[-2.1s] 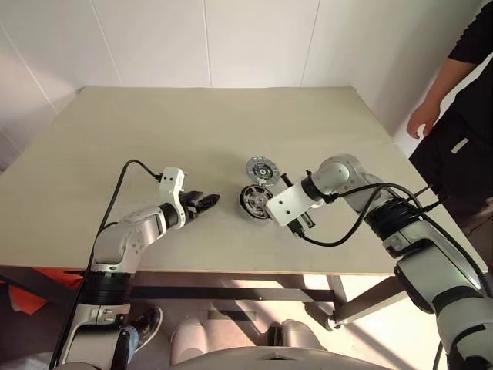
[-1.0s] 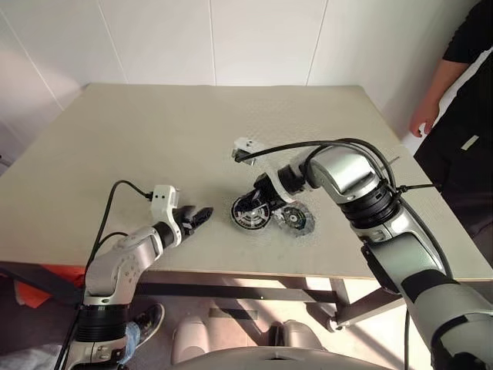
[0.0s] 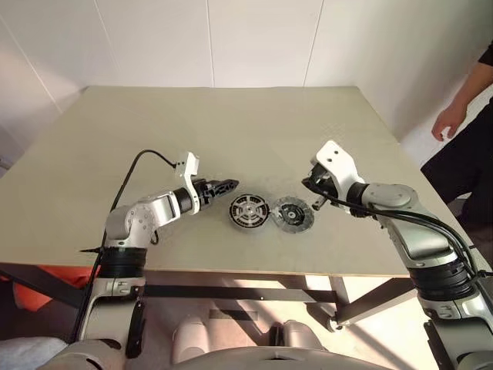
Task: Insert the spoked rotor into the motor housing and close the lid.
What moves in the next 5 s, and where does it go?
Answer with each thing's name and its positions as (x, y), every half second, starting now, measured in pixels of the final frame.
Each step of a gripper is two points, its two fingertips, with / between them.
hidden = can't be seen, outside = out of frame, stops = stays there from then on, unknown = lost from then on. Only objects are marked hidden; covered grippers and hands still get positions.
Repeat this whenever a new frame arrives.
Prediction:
round grey motor lid: (293, 215) (294, 216) (297, 218) (297, 218) (297, 218) (297, 218) (295, 210) (276, 206) (260, 209) (253, 214) (252, 216)
left gripper: (239, 182)/(233, 186) (241, 189)/(236, 194) (235, 195)/(230, 200) (228, 194)/(223, 199) (230, 194)/(225, 198) (233, 195)/(227, 200) (228, 195)/(223, 200) (223, 190)/(218, 194) (210, 182)/(206, 187) (200, 180)/(196, 185) (204, 177)/(200, 182)
right gripper: (302, 181)/(306, 179) (286, 180)/(290, 178) (267, 183)/(271, 180) (285, 192)/(289, 188) (320, 196)/(324, 193) (320, 220)/(323, 216) (310, 206)/(312, 202) (282, 201)/(283, 198) (258, 199)/(260, 196) (245, 202)/(246, 199) (249, 197)/(251, 194)

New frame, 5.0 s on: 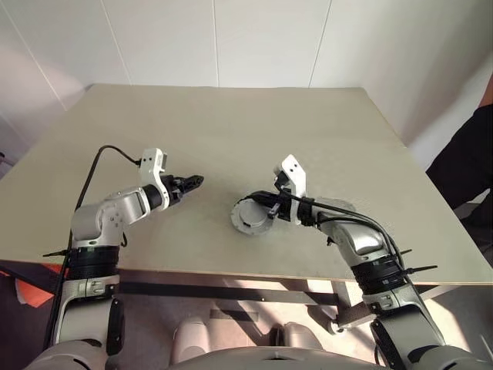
left gripper: (204, 177)/(200, 182) (218, 180)/(213, 185) (216, 184)/(211, 189) (215, 186)/(211, 190) (216, 186)/(211, 190) (214, 186)/(210, 190) (215, 186)/(210, 190) (226, 189)/(222, 193) (236, 191)/(231, 196) (236, 189)/(230, 194) (225, 182)/(219, 188)
right gripper: (249, 197)/(251, 194) (253, 198)/(263, 184) (242, 224)/(256, 199) (243, 221)/(256, 197) (244, 217)/(256, 194) stops

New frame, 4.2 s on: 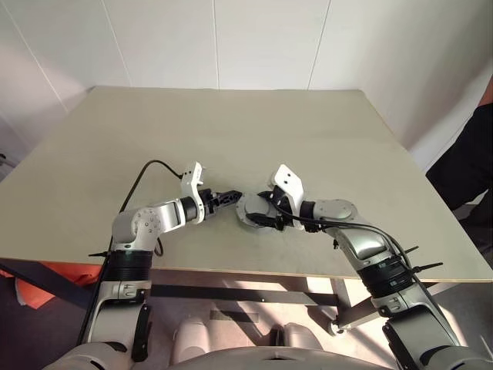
round metal motor housing: (257, 214) (257, 215) (258, 215) (259, 216) (261, 216) (262, 217) stops
round grey motor lid: (257, 210) (257, 211) (258, 212) (259, 212) (261, 213) (262, 214) (263, 214) stops
left gripper: (243, 193)/(236, 198) (231, 186)/(225, 191) (220, 179)/(214, 185) (213, 175)/(207, 181) (214, 178)/(209, 184) (216, 180)/(211, 186) (217, 183)/(212, 189) (218, 185)/(212, 191) stops
right gripper: (246, 215)/(257, 193) (247, 216)/(258, 195) (247, 217)/(259, 196) (248, 218)/(260, 197) (250, 219)/(261, 197) (252, 221)/(263, 198) (253, 220)/(264, 198) (253, 216)/(264, 196) (253, 215)/(265, 195) (255, 217)/(266, 196) (256, 219)/(267, 198)

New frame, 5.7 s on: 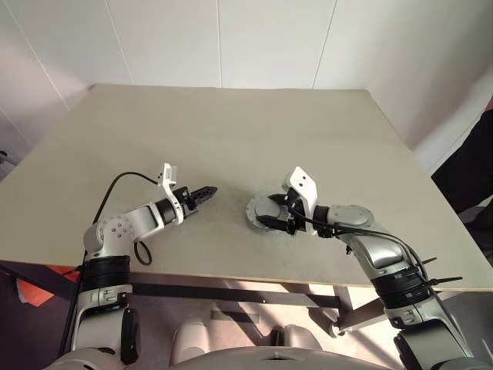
round metal motor housing: (267, 217) (267, 217) (267, 217) (267, 217) (268, 217) (271, 217) (268, 217) (263, 215) (259, 214) (259, 211) (256, 198)
round grey motor lid: (267, 213) (267, 213) (267, 213) (267, 213) (268, 213) (271, 212) (268, 213) (263, 210) (259, 210) (259, 207) (256, 194)
left gripper: (217, 188)/(212, 193) (223, 186)/(218, 192) (247, 196)/(240, 203) (262, 202)/(254, 209) (263, 203)/(255, 209) (265, 203)/(258, 209) (262, 203)/(255, 209) (258, 202)/(251, 207) (253, 200)/(246, 206) (253, 197)/(246, 203) (229, 185)/(223, 192)
right gripper: (257, 218)/(267, 197) (257, 218)/(267, 197) (257, 218)/(268, 197) (257, 218)/(270, 197) (276, 198)/(291, 181) (296, 196)/(302, 201) (285, 209)/(294, 217) (268, 210)/(280, 223) (255, 202)/(269, 218) (258, 203)/(269, 216) (257, 185)/(264, 200)

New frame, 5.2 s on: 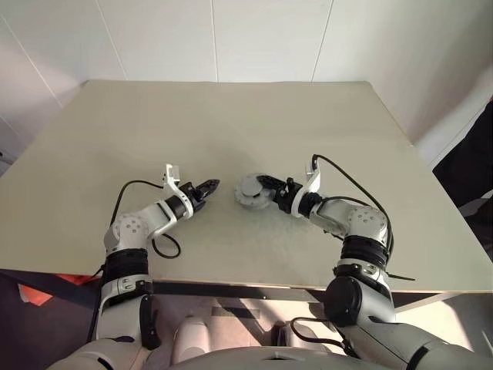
round metal motor housing: (254, 193) (247, 156) (236, 159) (231, 162) (232, 162) (217, 169) (178, 179) (138, 187) (132, 189) (139, 187) (132, 190)
round grey motor lid: (254, 189) (246, 150) (236, 154) (231, 157) (232, 156) (217, 165) (178, 176) (137, 184) (132, 186) (139, 183) (132, 187)
left gripper: (220, 180)/(214, 187) (216, 177)/(211, 185) (214, 156)/(218, 176) (220, 150)/(221, 172) (230, 149)/(227, 169) (216, 157)/(213, 175) (177, 168)/(177, 184) (130, 174)/(131, 190) (106, 166)/(100, 183) (169, 162)/(147, 162) (218, 195)/(198, 179)
right gripper: (257, 178)/(263, 194) (252, 140)/(255, 157) (238, 141)/(244, 160) (234, 144)/(240, 163) (233, 144)/(240, 163) (240, 138)/(249, 160) (241, 139)/(250, 158) (236, 143)/(246, 161) (237, 146)/(250, 159) (252, 160)/(269, 151) (280, 193)/(293, 173)

